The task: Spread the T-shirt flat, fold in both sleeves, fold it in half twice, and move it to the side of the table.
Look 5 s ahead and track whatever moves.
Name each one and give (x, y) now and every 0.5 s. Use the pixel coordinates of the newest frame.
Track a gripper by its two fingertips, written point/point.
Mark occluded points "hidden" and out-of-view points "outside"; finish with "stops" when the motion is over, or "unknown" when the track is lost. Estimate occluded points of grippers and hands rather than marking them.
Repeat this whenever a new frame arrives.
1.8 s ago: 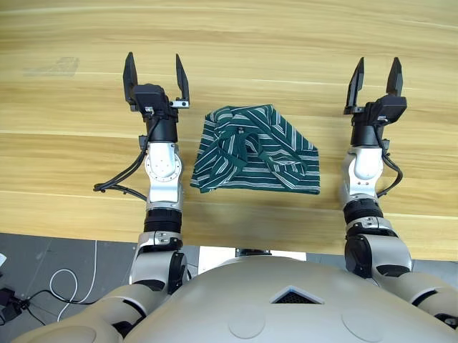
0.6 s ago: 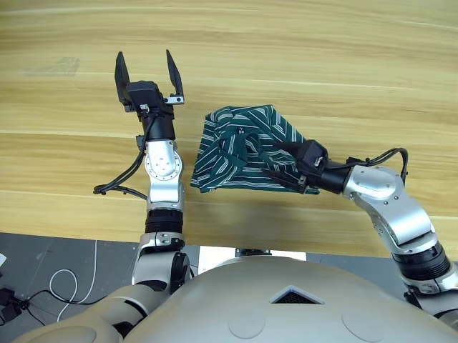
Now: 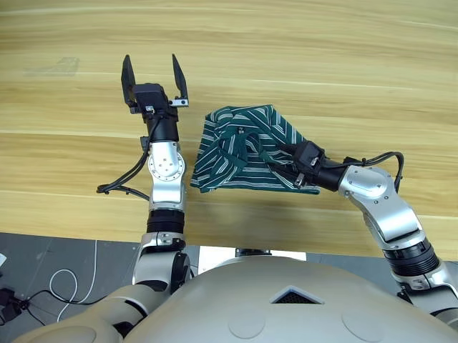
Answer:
green striped T-shirt: (252, 152) (252, 152) (253, 151) (253, 151) (253, 151) (253, 151) (253, 151) (253, 150) (247, 122) (246, 59) (257, 17)
left gripper: (127, 54)/(173, 54) (128, 56)/(174, 55) (165, 99)/(205, 111) (197, 137)/(233, 151) (213, 153)/(245, 169) (221, 157)/(252, 174) (223, 154)/(246, 167) (224, 149)/(235, 155) (182, 90)/(190, 91) (120, 7)/(130, 7) outside
right gripper: (267, 164)/(277, 146) (271, 160)/(273, 156) (279, 128)/(281, 123) (268, 133)/(272, 128) (268, 131)/(271, 125) (264, 127)/(267, 121) (261, 127)/(264, 121) (265, 129)/(268, 123) (295, 88)/(299, 82) (335, 26)/(340, 19) outside

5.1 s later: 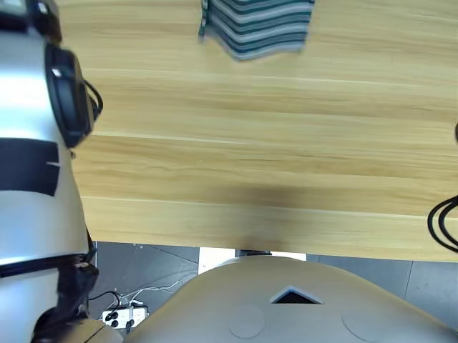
green striped T-shirt: (256, 11) (253, 56) (253, 121) (252, 135) (251, 142) (252, 140) (252, 139) (252, 139) (252, 139) (245, 136) (257, 150)
left gripper: outside (193, 41)/(196, 46) (200, 163)/(202, 167) (211, 184)/(215, 203) (212, 160)/(219, 189) (198, 68)/(208, 101) (173, 37)/(188, 71) (195, 15)/(212, 48) (214, 71)/(225, 101) (191, 76)/(200, 106) (201, 102)/(209, 130)
right gripper: outside (328, 44)/(329, 39) (308, 175)/(308, 170) (301, 198)/(301, 178) (295, 181)/(299, 153) (293, 104)/(303, 78) (292, 91)/(303, 66) (292, 90)/(303, 66) (292, 91)/(303, 66) (299, 96)/(311, 72) (309, 119)/(318, 96)

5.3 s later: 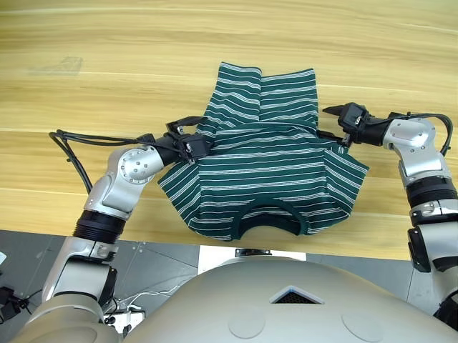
green striped T-shirt: (264, 159) (264, 156) (264, 156) (264, 152) (266, 149) (270, 144) stops
left gripper: (208, 118)/(214, 145) (198, 56)/(212, 90) (207, 54)/(217, 85) (204, 61)/(215, 92) (199, 54)/(211, 85) (196, 41)/(212, 74) (182, 109)/(195, 120) (171, 167)/(180, 161) (171, 177)/(173, 173) (167, 172)/(169, 167) (165, 167)/(166, 162)
right gripper: (315, 132)/(322, 110) (332, 91)/(347, 69) (294, 87)/(307, 64) (302, 88)/(315, 64) (308, 83)/(322, 60) (320, 72)/(333, 47) outside outside outside outside outside

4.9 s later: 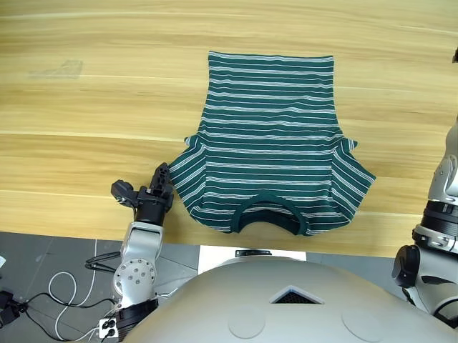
left gripper: (165, 167)/(166, 162) (164, 166)/(166, 161) (164, 165)/(166, 160) (164, 164)/(166, 159) (168, 165)/(170, 161) (172, 167)/(174, 164) (176, 164)/(179, 162) (181, 156)/(184, 155) (196, 157)/(199, 157) (215, 166)/(218, 167) (224, 177)/(229, 181)
right gripper: outside outside outside (457, 1)/(457, 1) (456, 1)/(457, 1) (456, 0)/(457, 0) (453, 0)/(457, 0) (445, 0)/(457, 0) (436, 2)/(457, 0) (429, 6)/(457, 1) (425, 11)/(457, 5)

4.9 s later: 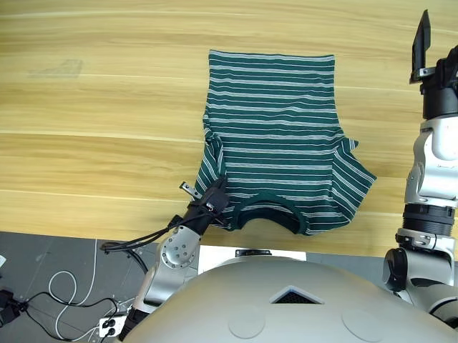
left gripper: (223, 177)/(227, 178) (226, 177)/(239, 192) (66, 112)/(99, 111) (83, 130)/(114, 128) (93, 132)/(123, 131) (104, 134)/(133, 134) (114, 136)/(142, 137) (119, 138)/(148, 139) (122, 139)/(150, 140) (124, 139)/(153, 140) (128, 138)/(156, 139)
right gripper: (427, 9)/(457, 3) (419, 19)/(457, 11) (382, 150)/(397, 141) (371, 171)/(376, 168) (372, 172)/(376, 168) (372, 172)/(377, 167) (372, 173)/(378, 167) (369, 174)/(374, 169) (365, 176)/(369, 172) (364, 169)/(366, 166) (356, 162)/(358, 159)

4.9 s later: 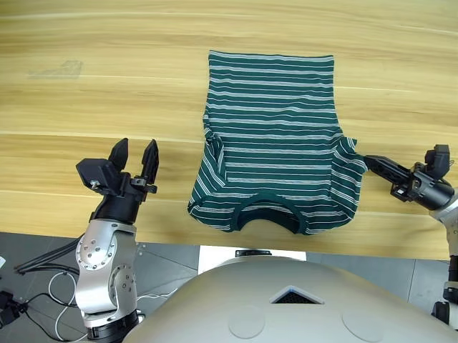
green striped T-shirt: (273, 145) (271, 144) (268, 143) (267, 142) (267, 142) (267, 142) (267, 142) (267, 142) (267, 142) (266, 139) (260, 143)
left gripper: (127, 138)/(155, 139) (132, 137)/(160, 140) (140, 138)/(167, 141) (149, 141)/(171, 147) (156, 142)/(165, 156) (167, 152)/(170, 167) (181, 169)/(184, 179) (196, 186)/(197, 190) (194, 191)/(195, 194) (191, 184)/(192, 187) (172, 183)/(172, 187)
right gripper: (363, 159)/(365, 156) (329, 174)/(331, 171) (307, 179)/(309, 174) (314, 169)/(318, 160) (337, 159)/(344, 146) (342, 167)/(349, 154) (336, 185)/(340, 177) (330, 203)/(331, 199) (328, 202)/(330, 199) (326, 197)/(326, 194) (339, 194)/(340, 189)

